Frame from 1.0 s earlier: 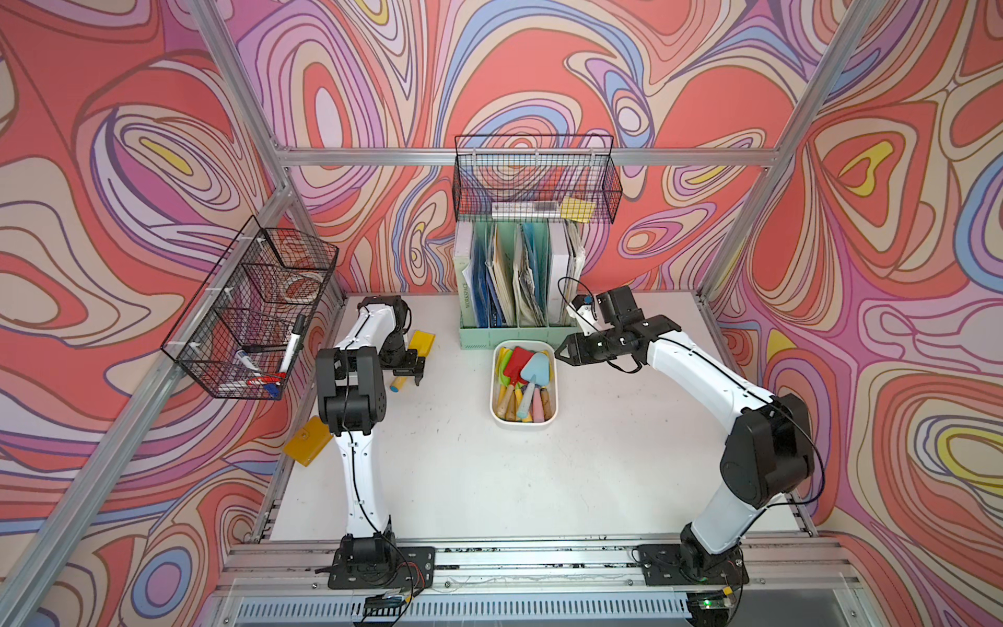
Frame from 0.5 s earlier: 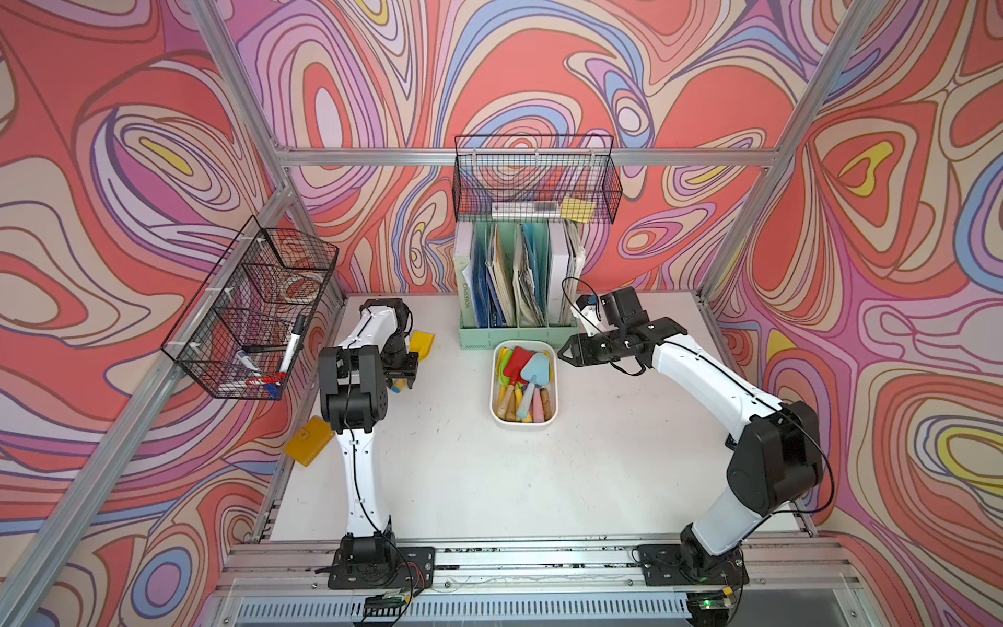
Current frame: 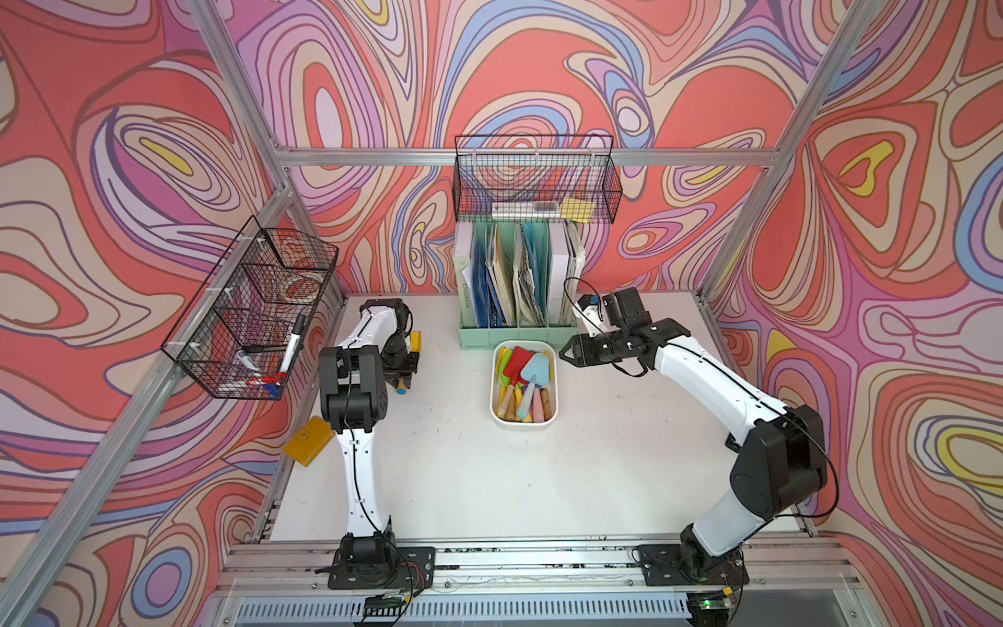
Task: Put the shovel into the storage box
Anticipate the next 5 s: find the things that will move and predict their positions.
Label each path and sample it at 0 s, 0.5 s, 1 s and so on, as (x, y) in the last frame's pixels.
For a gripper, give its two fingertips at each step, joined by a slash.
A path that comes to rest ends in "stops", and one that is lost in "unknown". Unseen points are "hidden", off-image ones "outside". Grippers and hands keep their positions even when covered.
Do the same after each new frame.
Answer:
yellow toy shovel: (409, 359) (431, 339) (472, 342) (491, 354) (496, 358) (500, 361) (506, 363) (514, 364) (529, 369) (534, 375) (536, 379)
robot's left gripper: (399, 387)/(408, 387) (420, 370)/(430, 370) (458, 371)/(469, 372) (475, 388)/(486, 389) (481, 393)/(492, 395) (485, 394)/(496, 396) (488, 390)/(512, 394) (488, 382)/(523, 388) stops
robot's right gripper: (561, 356)/(574, 354) (557, 352)/(570, 351) (534, 341)/(546, 340) (508, 338)/(521, 336) (505, 340)/(518, 339) (509, 340)/(516, 339) (513, 336)/(515, 336) (517, 340)/(518, 340) (544, 348)/(546, 348) (542, 354)/(543, 354) (541, 360)/(543, 361)

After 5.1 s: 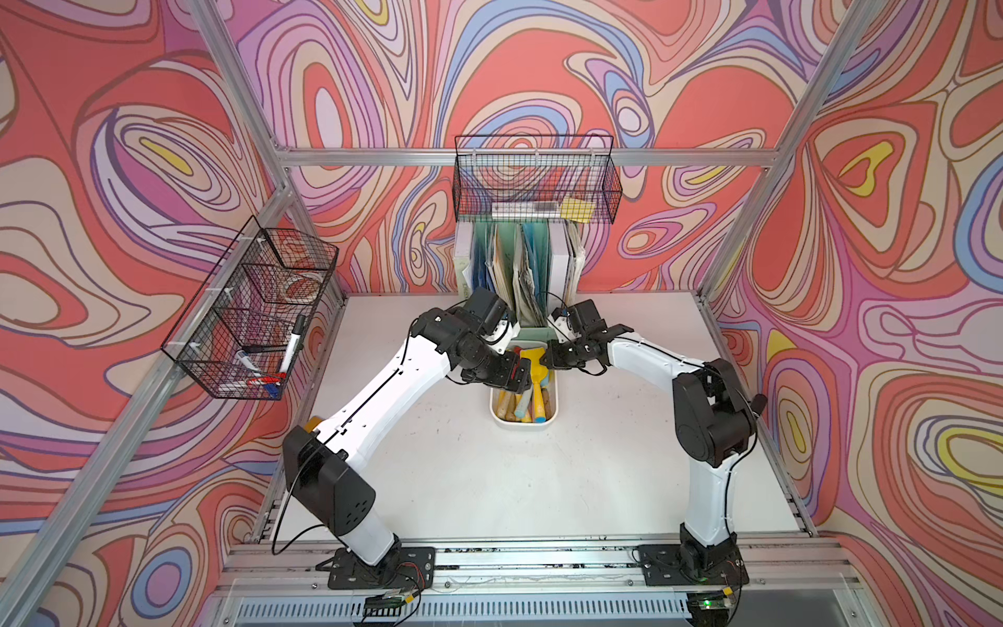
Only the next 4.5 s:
robot's left gripper: (494, 379)/(530, 386) (496, 380)/(531, 387) (495, 381)/(531, 388) (493, 378)/(530, 386) (478, 352)/(517, 358) (382, 329)/(426, 325) (384, 382)/(421, 383) (383, 382)/(421, 381) stops
robot's right gripper: (542, 361)/(543, 361) (547, 364)/(548, 364) (543, 361)/(549, 361) (539, 359)/(553, 359) (547, 348)/(564, 348) (617, 331)/(638, 331) (634, 365)/(664, 363) (632, 375)/(668, 371) (631, 356)/(667, 357) (632, 359)/(668, 360)

